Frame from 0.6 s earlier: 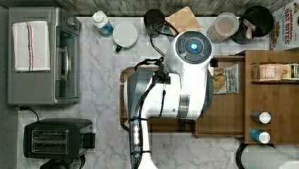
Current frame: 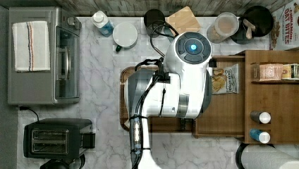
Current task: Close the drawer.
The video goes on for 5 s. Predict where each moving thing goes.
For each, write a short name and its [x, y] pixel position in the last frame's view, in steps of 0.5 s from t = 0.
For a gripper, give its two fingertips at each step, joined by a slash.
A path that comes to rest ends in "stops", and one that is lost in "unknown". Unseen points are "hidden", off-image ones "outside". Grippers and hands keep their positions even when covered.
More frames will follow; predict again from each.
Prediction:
wooden drawer with black handle: [220, 96] [220, 96] [220, 96] [220, 96] [220, 96] [221, 96] [228, 96] [238, 96] [252, 96] [261, 96] [264, 96]
bag of potato chips: [219, 81] [219, 81] [219, 81] [219, 81] [219, 81] [220, 81] [227, 81] hidden hidden hidden hidden
gripper: [171, 79]/[168, 76] [170, 82]/[166, 80] [164, 85]/[160, 84] [161, 94]/[158, 94] [168, 98]/[164, 98] [175, 97]/[172, 97] [185, 96]/[181, 97] [196, 93]/[193, 94] [211, 91]/[207, 92] [227, 90]/[223, 90] [227, 89]/[224, 89]

